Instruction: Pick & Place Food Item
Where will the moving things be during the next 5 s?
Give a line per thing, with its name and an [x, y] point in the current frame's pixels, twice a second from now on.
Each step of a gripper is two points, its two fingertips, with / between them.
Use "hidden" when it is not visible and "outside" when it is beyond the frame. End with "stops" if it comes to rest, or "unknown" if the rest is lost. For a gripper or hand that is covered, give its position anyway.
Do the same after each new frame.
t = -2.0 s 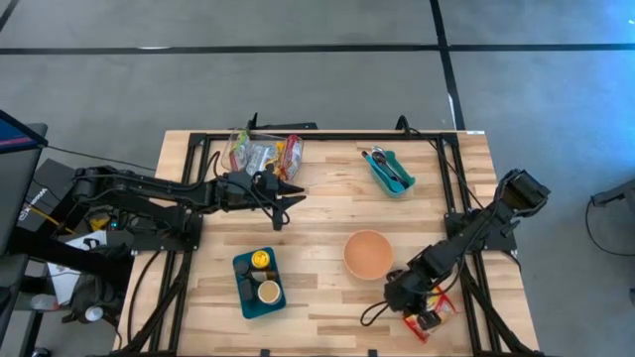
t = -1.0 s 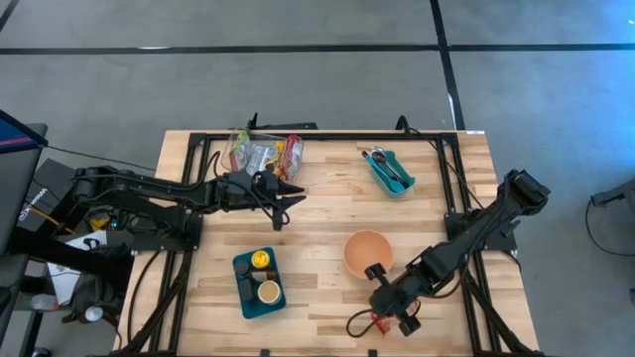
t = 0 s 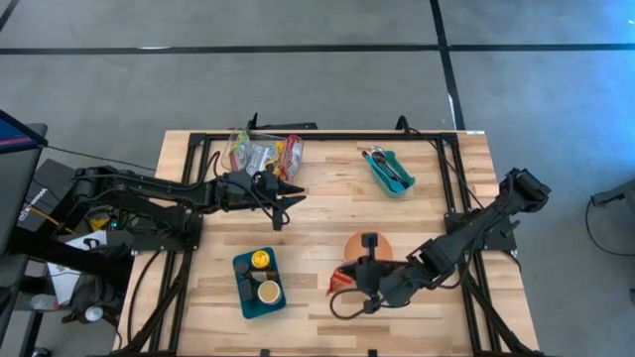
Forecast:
red and orange snack bag: [347, 281] [349, 245] [350, 210] [347, 202] [342, 201] [338, 200] stops
robot's left gripper: [304, 190]/[306, 196] [305, 190]/[306, 196] [306, 186]/[307, 192] [306, 186]/[307, 192] [306, 186]/[307, 192] [306, 193]/[307, 201] [309, 191]/[312, 205] [315, 188]/[318, 204] stops
robot's right gripper: [340, 271]/[340, 271] [347, 228]/[347, 228] [351, 194]/[351, 194] [352, 185]/[352, 185] [351, 178]/[351, 178] [342, 181]/[342, 181] [340, 181]/[340, 181] stops

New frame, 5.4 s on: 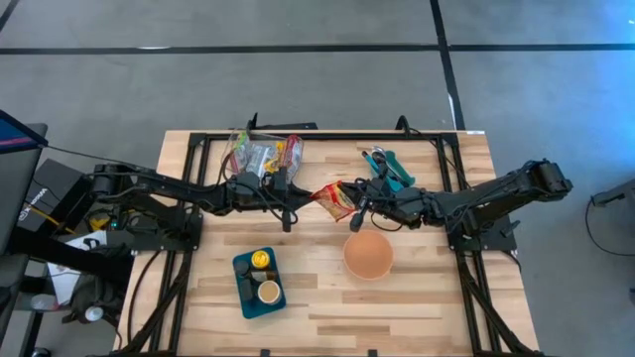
red and orange snack bag: [335, 200] [334, 199] [333, 198] [329, 185] [309, 152] [280, 123] [261, 121] [256, 127] [260, 134] [257, 134] [262, 139]
robot's left gripper: [317, 195]/[317, 196] [317, 194]/[317, 194] [317, 193]/[317, 193] [314, 184]/[314, 184] [295, 154]/[295, 154] [268, 130]/[268, 130] [253, 124]/[253, 124] [247, 127]/[247, 127] [252, 133]/[252, 133] [247, 133]/[247, 133] [251, 139]/[251, 139]
robot's right gripper: [338, 185]/[339, 185] [338, 186]/[339, 184] [337, 191]/[344, 178] [355, 193]/[362, 180] [362, 206]/[367, 195] [360, 216]/[363, 207] [361, 219]/[363, 211] stops

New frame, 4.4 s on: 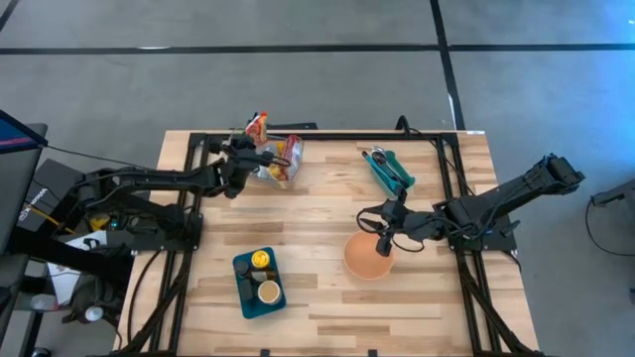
red and orange snack bag: [256, 133] [261, 138] [267, 144] stops
robot's left gripper: [246, 132]/[246, 132] [250, 138]/[251, 138] [260, 143]/[260, 144] [260, 144]/[266, 147] [260, 142]/[270, 147] [267, 142]/[275, 147] [288, 171]/[290, 174] [293, 183]/[293, 183] [292, 164]/[292, 164] [275, 153]/[276, 153] [250, 153]/[250, 153]
robot's right gripper: [361, 219]/[363, 211] [361, 221]/[364, 213] [361, 222]/[364, 214] [361, 222]/[364, 214] [361, 222]/[364, 214] [361, 222]/[364, 214] [361, 221]/[364, 213] [357, 210]/[357, 210] [353, 183]/[353, 183] [365, 179]/[365, 179] [396, 177]/[396, 177]

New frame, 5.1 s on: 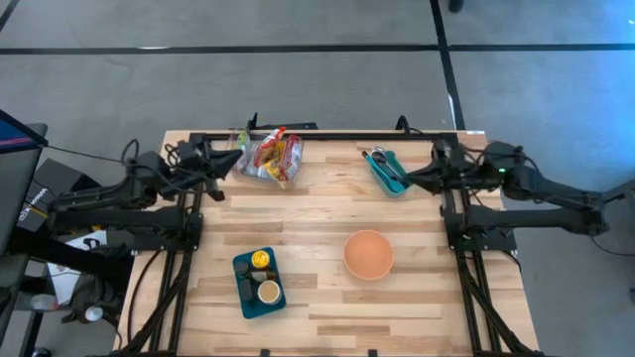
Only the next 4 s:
robot's left gripper: [245, 151]/[245, 151] [225, 147]/[225, 148] [209, 146]/[209, 147] [211, 151]/[212, 152] [233, 164]/[234, 164] [243, 173]/[243, 174] [249, 177]/[249, 177] stops
robot's right gripper: [402, 177]/[402, 177] [433, 179]/[433, 179] [432, 188]/[432, 187] [420, 190]/[420, 189] [406, 197]/[406, 197] [398, 204]/[398, 203] stops

